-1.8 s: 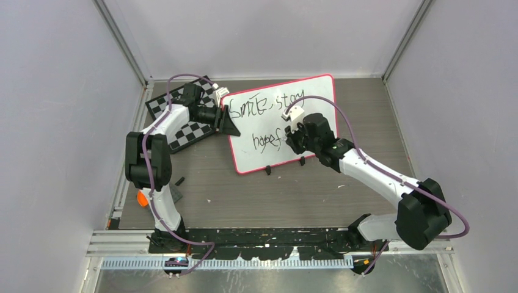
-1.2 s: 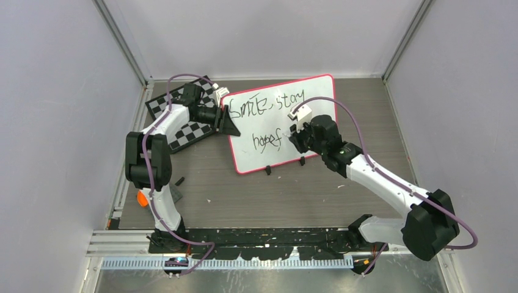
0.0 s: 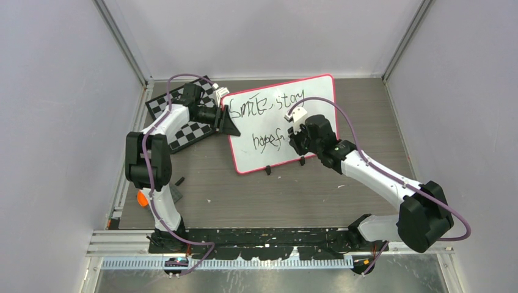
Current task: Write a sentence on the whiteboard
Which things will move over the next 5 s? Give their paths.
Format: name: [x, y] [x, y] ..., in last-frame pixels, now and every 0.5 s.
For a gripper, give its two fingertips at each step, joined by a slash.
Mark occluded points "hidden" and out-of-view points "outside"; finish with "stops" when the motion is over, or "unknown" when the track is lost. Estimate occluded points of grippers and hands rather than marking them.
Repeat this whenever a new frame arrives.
whiteboard marker: [295, 142] [296, 141] [297, 139] [297, 140] [297, 141] [299, 141] [302, 136] [301, 133] [301, 136] [303, 141] [304, 141]
robot's right gripper: [292, 142]/[294, 141] [293, 143]/[295, 142] [295, 140]/[297, 139] [295, 137]/[297, 136] [295, 142]/[297, 140] [297, 144]/[299, 143] [299, 133]/[301, 132] [297, 130]/[299, 129] [298, 136]/[300, 135] [300, 143]/[302, 142] [304, 142]/[306, 140]

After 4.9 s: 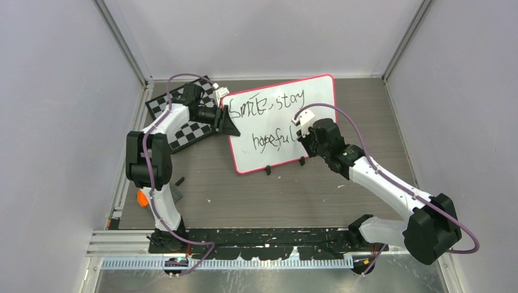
whiteboard marker: [304, 142] [303, 140] [306, 139] [304, 137] [308, 132] [310, 131] [310, 131] [300, 130] [286, 130] [271, 131] [272, 133]
robot's left gripper: [238, 133]/[240, 134] [238, 133]/[240, 134] [236, 132]/[240, 134] [194, 123]/[204, 126] [173, 173]/[183, 179] [171, 184]/[179, 190] [174, 182]/[181, 188] [182, 181]/[183, 182] [204, 152]/[204, 153] [242, 137]/[242, 139] [248, 133]/[249, 135]
robot's right gripper: [304, 142]/[306, 141] [304, 140]/[305, 139] [301, 138]/[303, 137] [296, 134]/[298, 132] [303, 131]/[305, 130] [305, 129]/[307, 128] [305, 130]/[307, 129] [302, 131]/[304, 130] [282, 129]/[283, 128] [267, 131]/[268, 131] [267, 132]/[268, 132]

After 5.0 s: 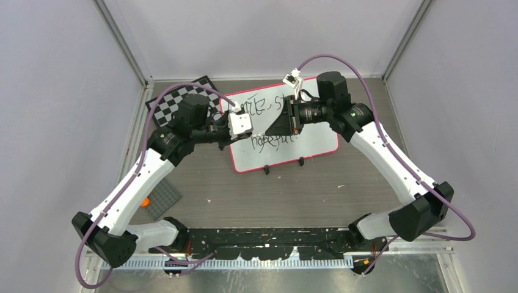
whiteboard marker: [272, 133] [271, 132] [271, 132] [273, 132] [277, 132] [279, 127] [281, 123] [280, 119] [270, 126] [269, 130] [276, 130]
black marker cap: hidden hidden hidden hidden hidden hidden hidden [266, 120] [258, 128] [257, 133] hidden
robot's left gripper: [248, 133]/[249, 135] [248, 134]/[248, 136] [248, 135]/[249, 136] [252, 136]/[253, 138] [261, 138]/[261, 140] [266, 136]/[266, 138] [267, 132]/[268, 134] [240, 112]/[246, 125] [251, 126]/[253, 137] [262, 139]/[263, 141] [262, 134]/[263, 137]
robot's right gripper: [267, 132]/[268, 132] [269, 131]/[269, 130] [269, 131]/[270, 130] [271, 132]/[272, 131] [271, 135]/[272, 134] [272, 134]/[274, 134] [274, 130]/[275, 130] [280, 117]/[281, 117] [272, 125]/[272, 125] [268, 129]/[269, 129] [270, 130]/[271, 130]

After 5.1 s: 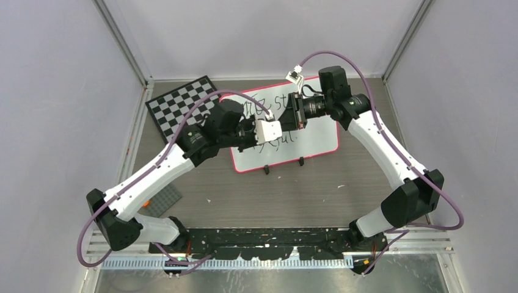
whiteboard marker: [278, 130] [278, 126] [279, 122] [278, 122] [276, 133] [275, 134] [274, 136] [275, 139] [286, 136] [330, 110] [355, 142]
black marker cap: hidden hidden hidden [260, 129] [261, 138] [262, 139] [262, 141] [263, 144] [274, 137] [322, 100] [353, 130]
robot's left gripper: [262, 134]/[263, 137] [263, 143]/[263, 146] [261, 139]/[261, 143] [264, 133]/[265, 135] [262, 150]/[263, 151] [263, 152]/[264, 152] [263, 153]/[264, 153] [260, 150]/[268, 156] [242, 115]/[253, 118] [209, 91]/[229, 93] [196, 97]/[218, 97]
robot's right gripper: [270, 131]/[271, 131] [276, 134]/[279, 129] [280, 134]/[284, 129] [301, 115]/[308, 104] [284, 136]/[285, 120] [279, 138]/[277, 127] [276, 136]/[274, 130] [275, 135]/[275, 133] [289, 139]/[289, 136] [334, 111]/[336, 110] [352, 147]/[354, 148]

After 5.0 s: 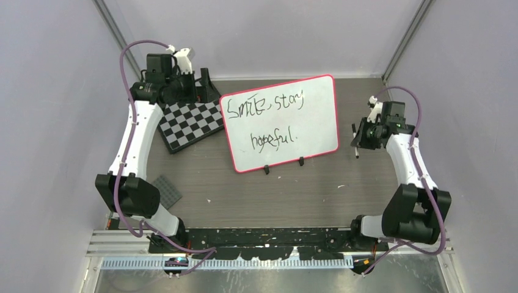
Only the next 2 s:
whiteboard marker: [355, 141] [350, 152] [349, 155] stops
black marker cap: [354, 129] [349, 141] [348, 145] stops
robot's left gripper: [196, 97]/[218, 96] [190, 106]/[211, 105] [188, 109]/[209, 108] [179, 112]/[199, 108] [161, 115]/[181, 109]
robot's right gripper: [353, 144]/[354, 145] [349, 155]/[351, 156] [348, 158]/[354, 160] [348, 138]/[364, 143] [367, 108]/[385, 114]

